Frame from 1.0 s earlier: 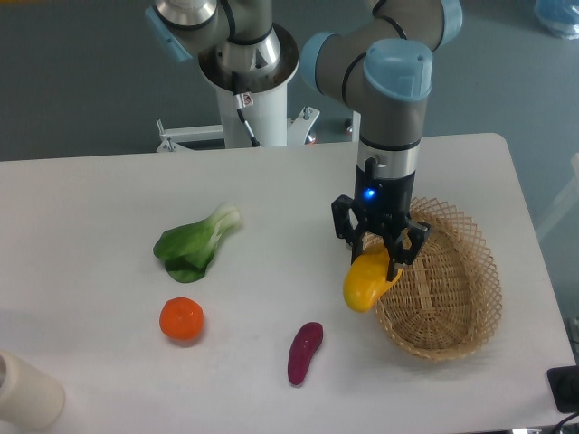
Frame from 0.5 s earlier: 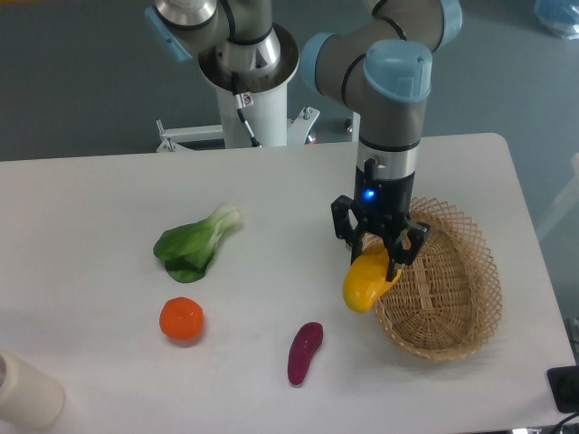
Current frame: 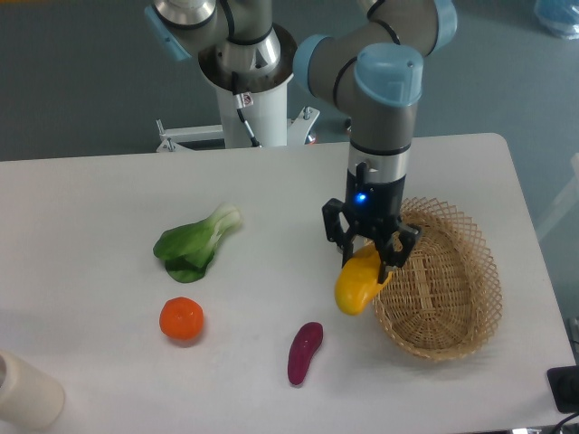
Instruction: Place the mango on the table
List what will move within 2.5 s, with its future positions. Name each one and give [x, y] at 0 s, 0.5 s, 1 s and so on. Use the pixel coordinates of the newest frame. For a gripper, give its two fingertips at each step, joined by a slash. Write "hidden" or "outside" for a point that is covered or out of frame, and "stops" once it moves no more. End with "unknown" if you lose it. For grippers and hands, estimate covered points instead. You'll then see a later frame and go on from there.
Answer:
yellow mango: [361, 282] [290, 307] [225, 366] [221, 368] [218, 381] [221, 382]
black two-finger gripper: [346, 265]/[383, 280] [275, 288]/[311, 304] [214, 348]/[246, 364] [207, 353]/[237, 369] [201, 347]/[242, 372] [199, 346]/[244, 373]

